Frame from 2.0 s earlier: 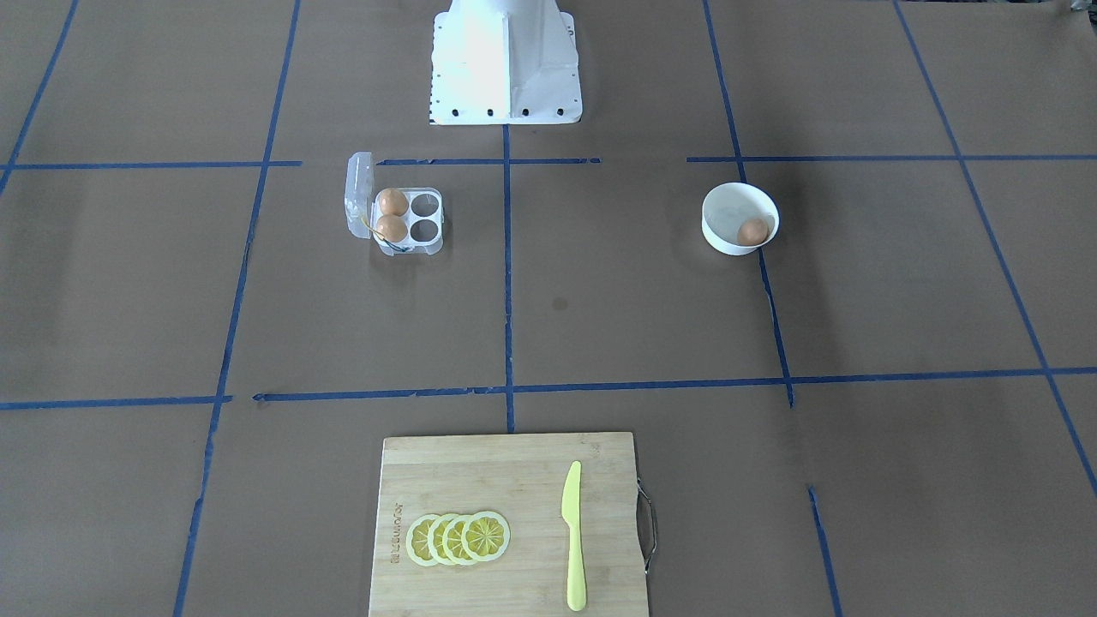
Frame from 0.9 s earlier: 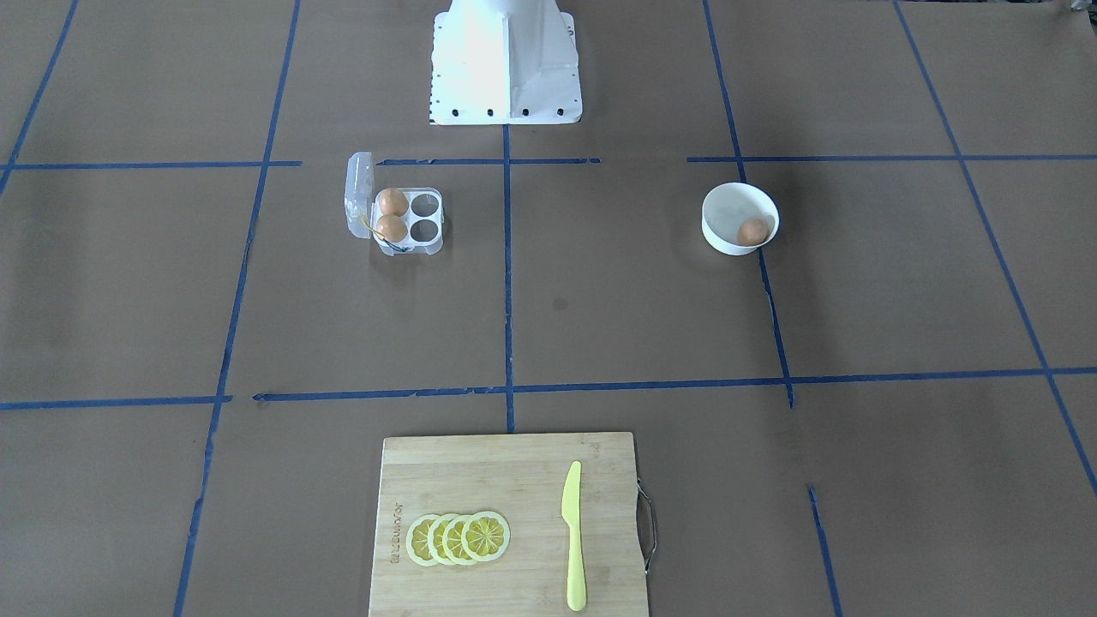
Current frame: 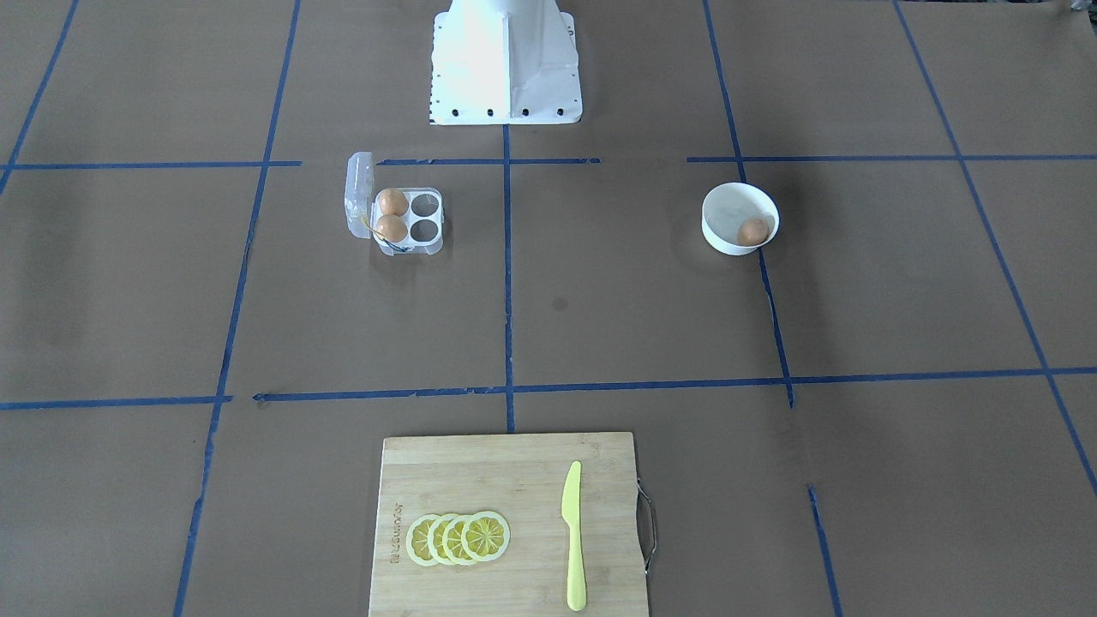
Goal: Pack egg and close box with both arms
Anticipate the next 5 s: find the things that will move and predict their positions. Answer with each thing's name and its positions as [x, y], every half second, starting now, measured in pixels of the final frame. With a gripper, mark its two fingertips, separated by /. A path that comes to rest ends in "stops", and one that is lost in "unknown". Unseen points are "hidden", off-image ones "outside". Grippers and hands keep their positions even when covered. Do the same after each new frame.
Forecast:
robot's left gripper: outside outside outside/[1028, 241] [931, 251]/[874, 228] [811, 236]/[767, 219] [795, 230]/[754, 209] [775, 226]/[739, 206] [766, 230]/[731, 210] [761, 235]/[726, 215] [756, 237]/[722, 218] [751, 239]/[719, 220]

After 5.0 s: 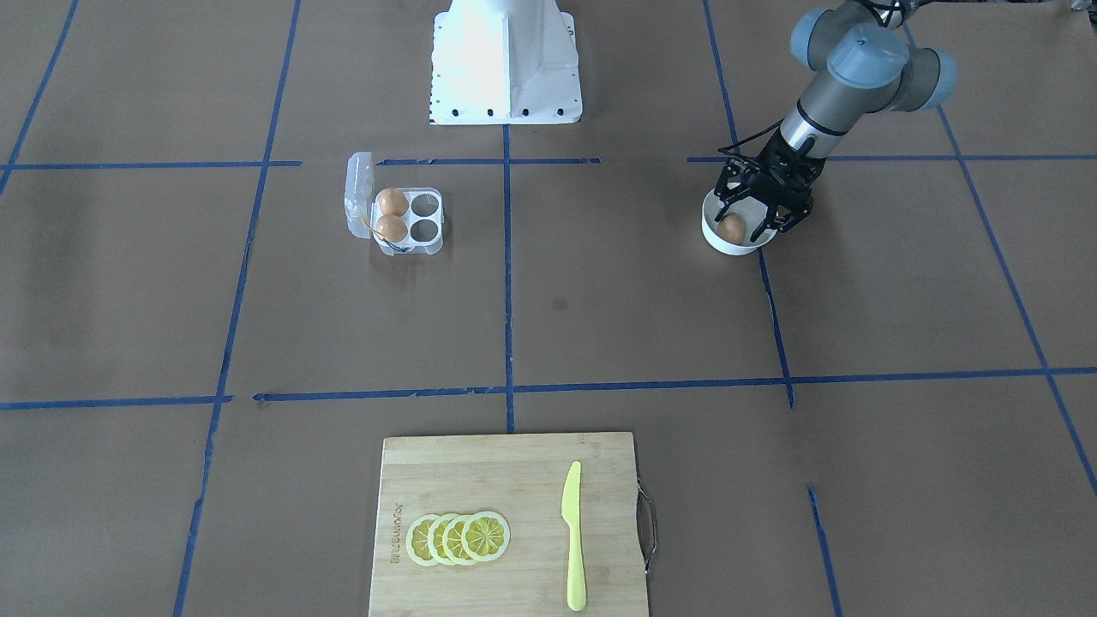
brown egg: [732, 228] [732, 223] [732, 218] [692, 217] [620, 219] [553, 218] [465, 204] [435, 201] [420, 202] stops
robot's left gripper: [751, 239]/[719, 220] [744, 238]/[718, 223] [742, 229]/[719, 214] [734, 220]/[711, 200] [635, 228]/[614, 202] [544, 227]/[528, 201] [472, 216]/[458, 194] [438, 209]/[423, 187] [427, 209]/[413, 188] [437, 211]/[409, 169] [437, 216]/[408, 171]

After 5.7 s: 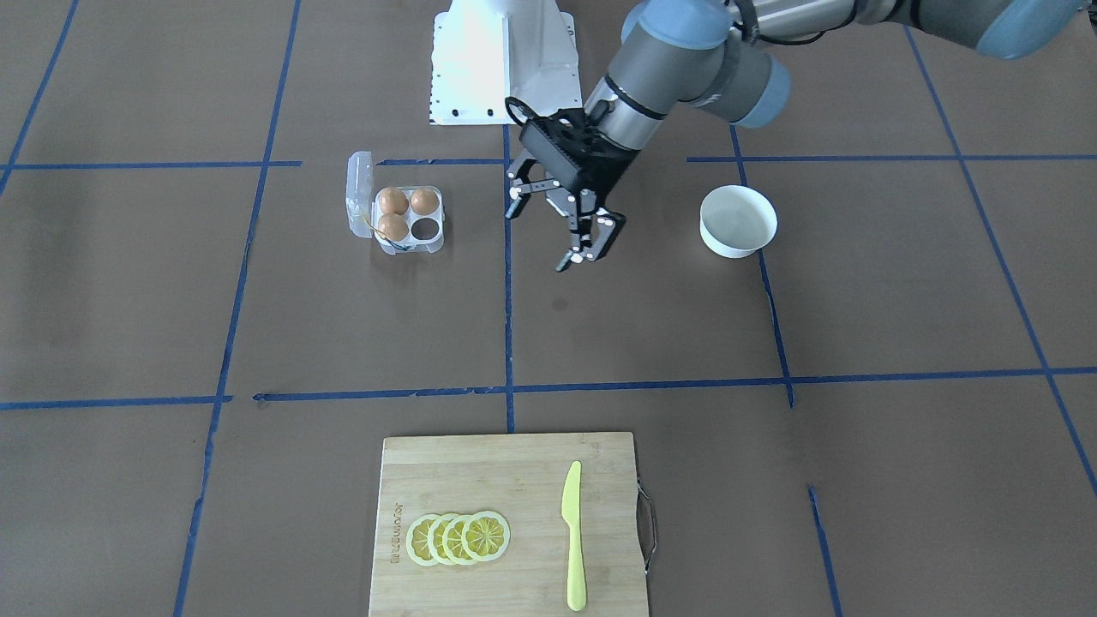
robot's left gripper: [566, 269]/[521, 222] [885, 322]/[802, 282] outside outside outside outside outside outside outside outside outside
robot's right gripper: outside outside outside outside [77, 267]/[8, 292] [213, 243]/[196, 248] [345, 213]/[345, 213] [386, 202]/[386, 202] [277, 242]/[277, 242] [64, 277]/[63, 277] outside

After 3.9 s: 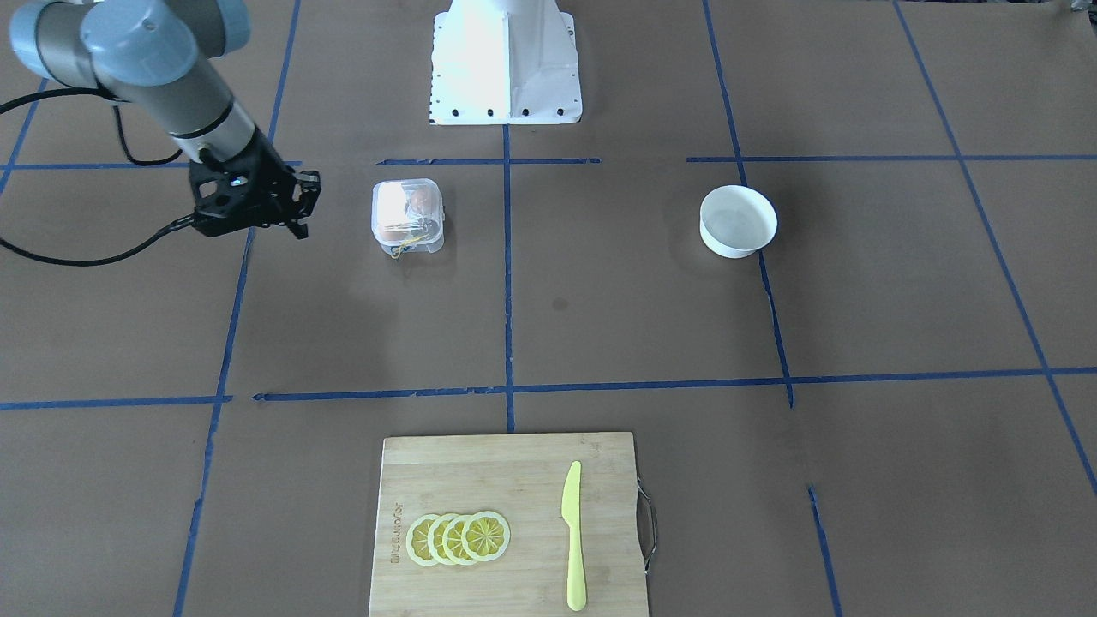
robot's right gripper: [303, 235]/[303, 235] [96, 273]/[96, 273] outside outside outside outside outside outside stops

